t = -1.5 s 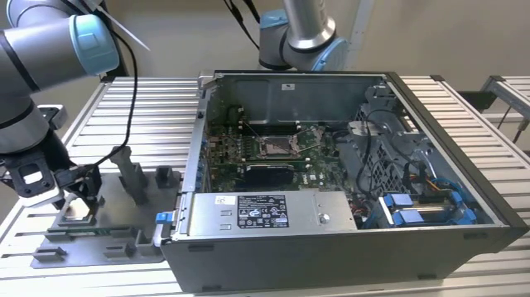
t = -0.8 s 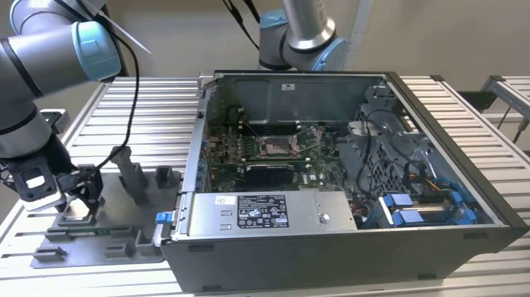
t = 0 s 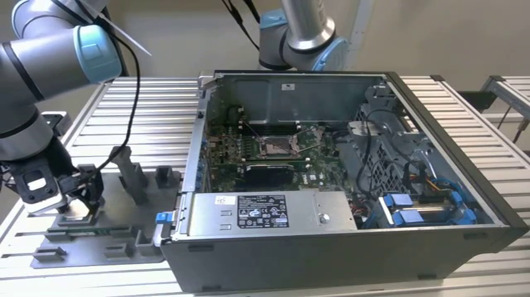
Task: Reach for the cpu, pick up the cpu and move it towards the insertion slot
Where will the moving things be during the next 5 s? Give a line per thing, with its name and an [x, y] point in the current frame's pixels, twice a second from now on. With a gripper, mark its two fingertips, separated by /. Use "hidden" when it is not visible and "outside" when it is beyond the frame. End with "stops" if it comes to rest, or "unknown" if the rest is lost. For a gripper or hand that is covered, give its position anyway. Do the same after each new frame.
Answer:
gripper: [99, 204]/[49, 205] [99, 205]/[50, 206] [99, 205]/[50, 206] [99, 205]/[50, 206] [93, 206]/[57, 207] [78, 209]/[78, 209] [78, 209]/[78, 209] [78, 209]/[78, 209] [77, 208]/[77, 208] [75, 206]/[75, 206] [74, 204]/[74, 204]

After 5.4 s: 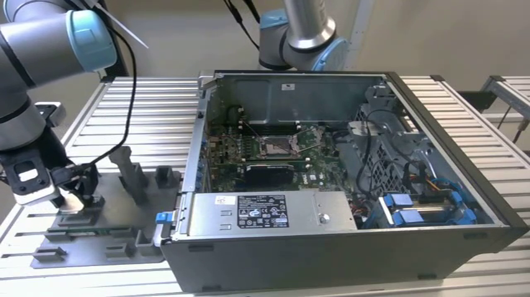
square silver CPU: [70, 203] [69, 201] [67, 199] [66, 197] [65, 196] [63, 194] [61, 193] [60, 192] [59, 191] stops
gripper: [73, 203]/[73, 203] [71, 201]/[71, 201] [70, 199]/[70, 199] [69, 197]/[69, 197] [68, 196]/[68, 196] [66, 194]/[66, 194] [65, 192]/[65, 192] [64, 190]/[64, 190] stops

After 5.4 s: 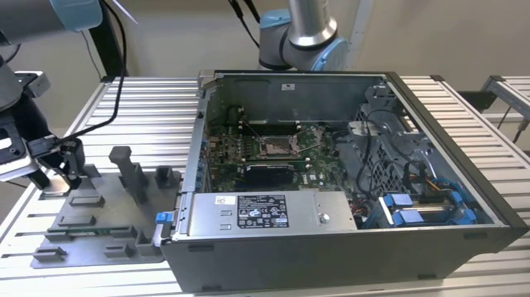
square silver CPU: [55, 186] [53, 183] [51, 181] [49, 178] [47, 176] [46, 174] [43, 172] [41, 169] [39, 166] [34, 161] [29, 155]
gripper: [60, 185]/[60, 185] [57, 182]/[57, 182] [56, 180]/[56, 180] [55, 178]/[55, 178] [53, 176]/[53, 176] [51, 173]/[51, 173] [49, 171]/[49, 171] [47, 169]/[47, 169] [45, 165]/[45, 165] [41, 160]/[41, 160] [37, 155]/[37, 155]

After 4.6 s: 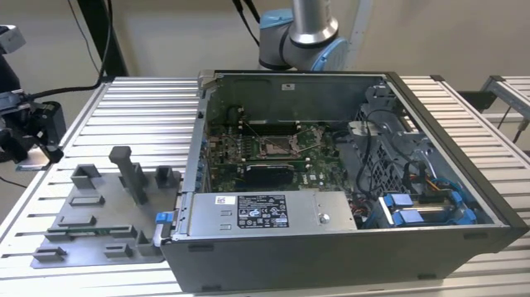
square silver CPU: [33, 160] [28, 154] [23, 148] [18, 142] [14, 136] [10, 131] [7, 128] stops
gripper: [40, 159]/[40, 159] [36, 153]/[36, 153] [32, 147]/[32, 147] [27, 142]/[27, 142] [23, 136]/[23, 136] [18, 130]/[18, 130] stops

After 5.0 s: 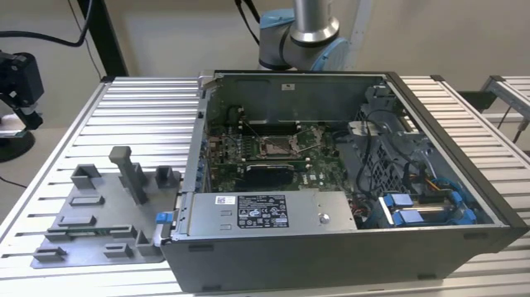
square silver CPU: [9, 126] [17, 126] [25, 125] [33, 125] [40, 125] [48, 125] [56, 124] [64, 124] [72, 124] [80, 123] [89, 123]
gripper: [18, 127]/[18, 127] [25, 127]/[25, 127] [34, 127]/[34, 127] [44, 127]/[44, 127] [53, 127]/[53, 127] [62, 127]/[62, 127] [70, 126]/[70, 126] [78, 126]/[78, 126] [85, 126]/[85, 126] [92, 126]/[92, 126] [99, 126]/[99, 126]

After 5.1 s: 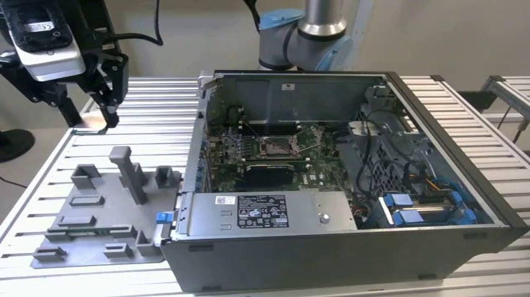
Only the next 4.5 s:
square silver CPU: [90, 123] [96, 123] [102, 123] [107, 123] [113, 122] [119, 122] [128, 122] [136, 121] [144, 121] [151, 121]
gripper: [100, 126]/[100, 126] [106, 126]/[106, 126] [112, 126]/[112, 126] [117, 126]/[117, 126] [122, 126]/[122, 126] [129, 126]/[129, 126] [137, 126]/[137, 126] [146, 126]/[146, 126] [154, 126]/[154, 126] [162, 126]/[162, 126]

